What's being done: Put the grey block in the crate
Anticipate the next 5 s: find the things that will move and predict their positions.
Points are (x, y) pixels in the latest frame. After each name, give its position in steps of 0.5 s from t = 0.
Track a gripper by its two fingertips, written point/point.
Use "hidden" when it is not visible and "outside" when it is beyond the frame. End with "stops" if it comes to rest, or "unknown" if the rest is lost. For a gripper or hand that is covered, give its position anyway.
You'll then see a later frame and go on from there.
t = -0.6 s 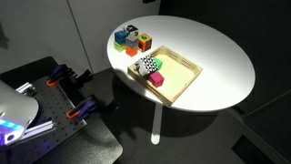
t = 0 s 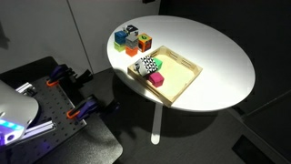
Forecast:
gripper: (147, 4)/outside (150, 4)/outside (148, 7)/outside (143, 9)/(123, 2) (138, 10)/(121, 3) (138, 10)/(120, 3) (137, 11)/(120, 4) (136, 17)/(119, 11) (133, 26)/(118, 18) (133, 30)/(120, 23) (135, 33)/(123, 27)

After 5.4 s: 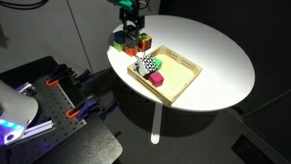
grey block: (132, 42) (132, 42) (132, 42) (132, 41) (133, 39) (135, 37) (142, 41) (154, 54) (174, 68) (185, 68) (186, 69)
gripper: (137, 35)/(126, 30) (138, 38)/(127, 32) (139, 40)/(129, 35) (137, 40)/(131, 37) (138, 36)/(131, 33) (141, 34)/(134, 31) (147, 39)/(140, 35) (157, 47)/(150, 42) (160, 43)/(148, 34) (154, 25)/(140, 16) (142, 13)/(128, 3)

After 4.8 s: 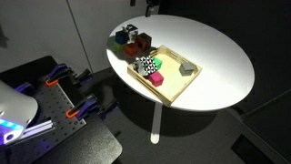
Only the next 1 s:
gripper: (147, 17)/(133, 8) (136, 5)/outside outside

